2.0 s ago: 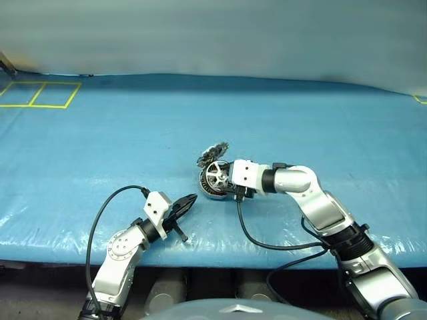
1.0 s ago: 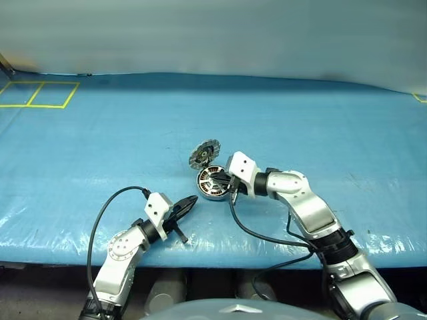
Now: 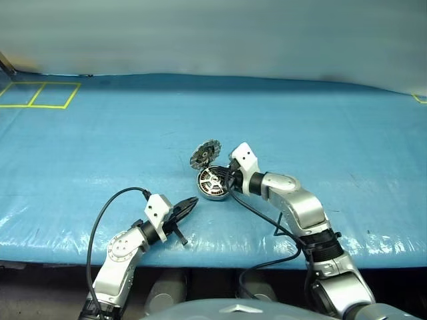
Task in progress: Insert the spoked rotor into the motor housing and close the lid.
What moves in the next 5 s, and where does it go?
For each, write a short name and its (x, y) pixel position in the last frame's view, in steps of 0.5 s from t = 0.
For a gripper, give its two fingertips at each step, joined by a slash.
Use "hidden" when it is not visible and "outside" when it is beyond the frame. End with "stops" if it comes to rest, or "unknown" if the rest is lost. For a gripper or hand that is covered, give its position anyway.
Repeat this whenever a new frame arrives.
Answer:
round motor housing with hinged lid: (211, 171) (208, 175) (209, 175) (209, 175) (210, 187) stops
left gripper: (197, 197)/(199, 199) (196, 197)/(198, 199) (166, 146)/(168, 148) (195, 134)/(197, 136) (222, 176)/(222, 179) (221, 191)/(220, 194) (214, 197)/(213, 199) (195, 203)/(197, 205) (195, 205)/(197, 207) (195, 201)/(196, 203) (190, 182)/(191, 184)
right gripper: (209, 170)/(210, 168) (212, 178)/(213, 176) (213, 193)/(215, 191) (225, 215)/(226, 212) (230, 222)/(232, 219) (232, 218)/(233, 215) (223, 207)/(228, 198) (199, 198)/(215, 173) (198, 194)/(213, 171) (197, 190)/(210, 171) (199, 190)/(212, 172)

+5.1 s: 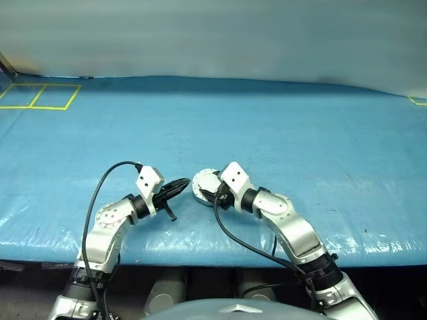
round motor housing with hinged lid: (211, 187) (212, 188) (213, 188) (213, 189) (213, 188) (213, 188) (212, 186) (209, 184) (207, 175) (210, 154) (197, 142)
left gripper: (189, 178)/(190, 181) (197, 182)/(198, 184) (200, 182)/(201, 184) (200, 182)/(201, 184) (200, 183)/(201, 185) (200, 183)/(201, 186) (198, 183)/(200, 186) (196, 181)/(198, 183) (192, 167)/(193, 169) (180, 155)/(180, 158) (181, 144)/(181, 152)
right gripper: (199, 190)/(213, 173) (201, 191)/(214, 174) (201, 193)/(215, 174) (202, 196)/(216, 178) (207, 194)/(216, 187) (212, 192)/(216, 196) (216, 186)/(217, 196) (219, 186)/(219, 193) (217, 177)/(218, 185) (221, 159)/(221, 168) (210, 147)/(211, 157)

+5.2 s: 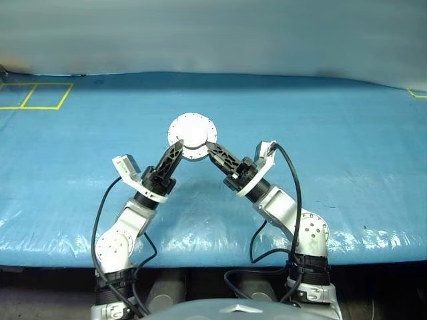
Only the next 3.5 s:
round motor housing with hinged lid: (192, 137) (191, 141) (189, 144) (186, 142) (161, 142) (151, 149) (152, 152) (154, 155)
left gripper: (182, 139)/(181, 149) (195, 131)/(193, 143) (196, 130)/(194, 142) (193, 128)/(191, 140) (167, 128)/(167, 140) (145, 132)/(150, 140) (122, 126)/(136, 127) (99, 119)/(122, 115)
right gripper: (206, 142)/(207, 153) (203, 146)/(206, 157) (202, 149)/(205, 159) (201, 147)/(204, 156) (203, 153)/(205, 159) (204, 160)/(209, 163) (210, 160)/(220, 160) (216, 160)/(231, 157)

